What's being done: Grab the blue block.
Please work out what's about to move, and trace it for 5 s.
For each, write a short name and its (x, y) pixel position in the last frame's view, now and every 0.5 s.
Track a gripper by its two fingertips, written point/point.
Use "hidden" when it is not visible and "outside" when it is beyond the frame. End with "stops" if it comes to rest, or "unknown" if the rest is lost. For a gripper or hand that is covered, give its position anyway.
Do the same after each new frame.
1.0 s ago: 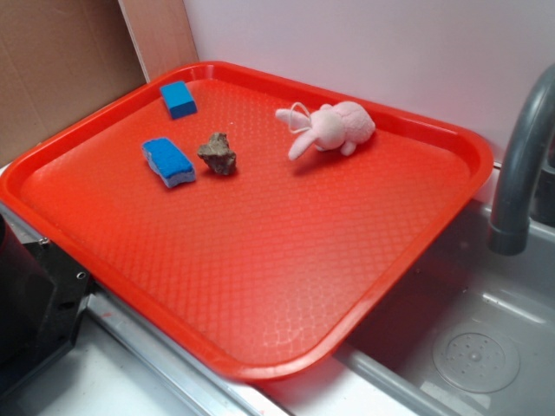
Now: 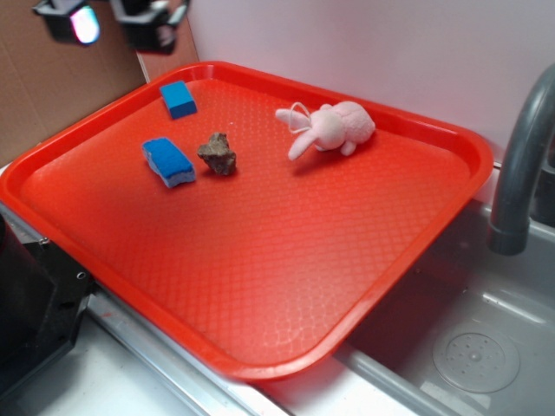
blue block: (178, 100) (178, 100) (178, 100) (178, 100) (178, 100) (170, 111) (168, 125) (168, 125) (166, 126) (161, 128) (143, 82)
robot's right gripper: (97, 46)/(158, 54) (150, 46)/(207, 40) (150, 62)/(207, 54) (162, 91)/(214, 79) (171, 91)/(220, 75) (164, 105)/(205, 95) (167, 101)/(186, 99) (147, 67)/(172, 61) (147, 106)/(196, 86) (144, 150)/(196, 136) (152, 105)/(192, 99)

